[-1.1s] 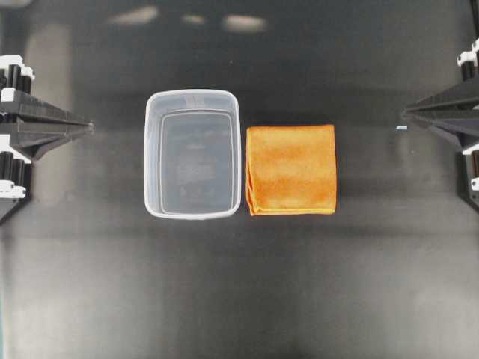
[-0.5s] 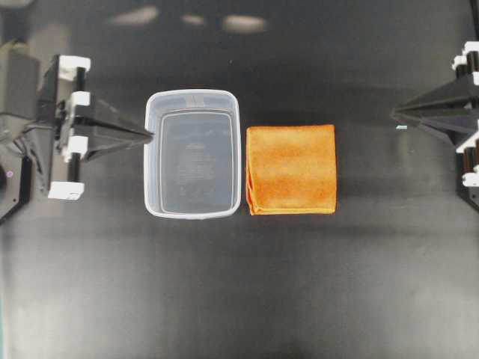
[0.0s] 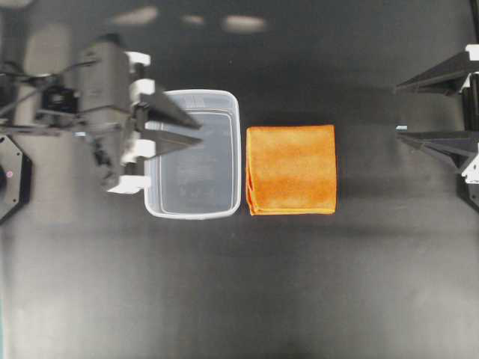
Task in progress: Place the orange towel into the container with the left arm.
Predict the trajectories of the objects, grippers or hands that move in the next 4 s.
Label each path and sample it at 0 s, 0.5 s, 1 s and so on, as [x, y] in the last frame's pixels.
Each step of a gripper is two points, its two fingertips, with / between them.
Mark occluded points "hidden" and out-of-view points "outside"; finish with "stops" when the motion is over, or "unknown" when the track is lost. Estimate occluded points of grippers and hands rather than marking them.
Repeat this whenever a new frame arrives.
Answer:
orange towel: [291, 170] [291, 170] [292, 170] [294, 170] [295, 170] [250, 149] [219, 138] [207, 139] [196, 141]
left gripper: [201, 126]/[202, 141] [269, 135]/[264, 162] [296, 144]/[291, 170] [297, 153]/[295, 169] [297, 161]/[297, 167] [243, 143]/[242, 149] [208, 133]/[207, 139] [198, 133]/[196, 139] [188, 134]/[186, 140]
right gripper: [394, 88]/[397, 135] [405, 84]/[406, 132] [410, 83]/[410, 131] stops

